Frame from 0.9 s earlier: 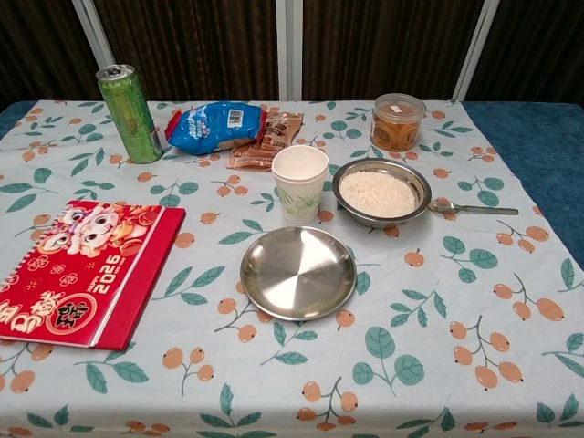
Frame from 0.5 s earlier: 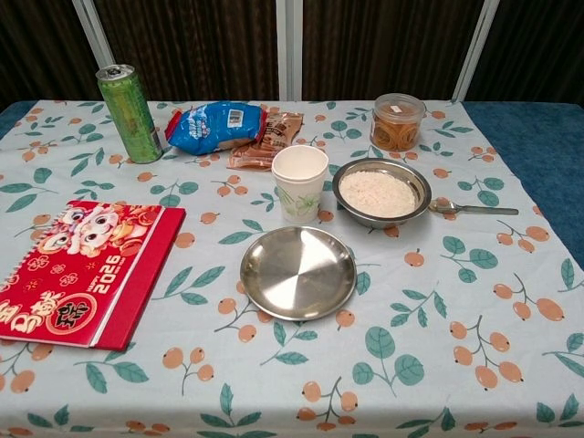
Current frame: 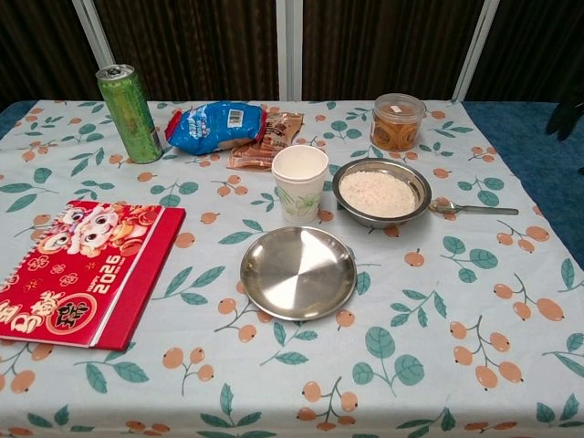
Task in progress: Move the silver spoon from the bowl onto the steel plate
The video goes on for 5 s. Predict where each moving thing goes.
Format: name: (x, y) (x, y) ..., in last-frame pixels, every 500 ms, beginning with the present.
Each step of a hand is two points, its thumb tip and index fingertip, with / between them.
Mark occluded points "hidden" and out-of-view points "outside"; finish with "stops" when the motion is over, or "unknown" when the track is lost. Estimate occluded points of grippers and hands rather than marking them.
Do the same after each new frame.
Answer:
silver spoon: (473, 209) (473, 209) (473, 209) (473, 209) (473, 209) (471, 211) (484, 186) (469, 168) (414, 176) (393, 183) (411, 164)
five-fingered robot hand: (579, 172)/(561, 139) (528, 196)/(523, 177) (493, 211)/(497, 201) (485, 214)/(491, 204) (484, 217)/(491, 207) (483, 219)/(493, 211) (503, 191)/(512, 182) (493, 167)/(500, 157) (438, 170)/(442, 157) (414, 178)/(414, 171) (434, 162)/(439, 152)

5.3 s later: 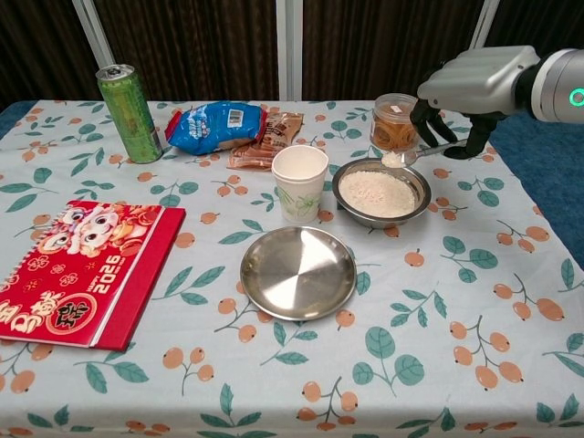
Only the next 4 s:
silver spoon: (422, 152) (360, 132) (321, 132) (302, 128) (306, 125) (319, 167) (312, 241) (305, 266) (305, 266)
five-fingered robot hand: (445, 152)/(454, 141) (385, 130)/(392, 118) (346, 123)/(344, 110) (323, 116)/(314, 104) (327, 115)/(316, 104) (348, 158)/(344, 145) (334, 224)/(328, 206) outside outside

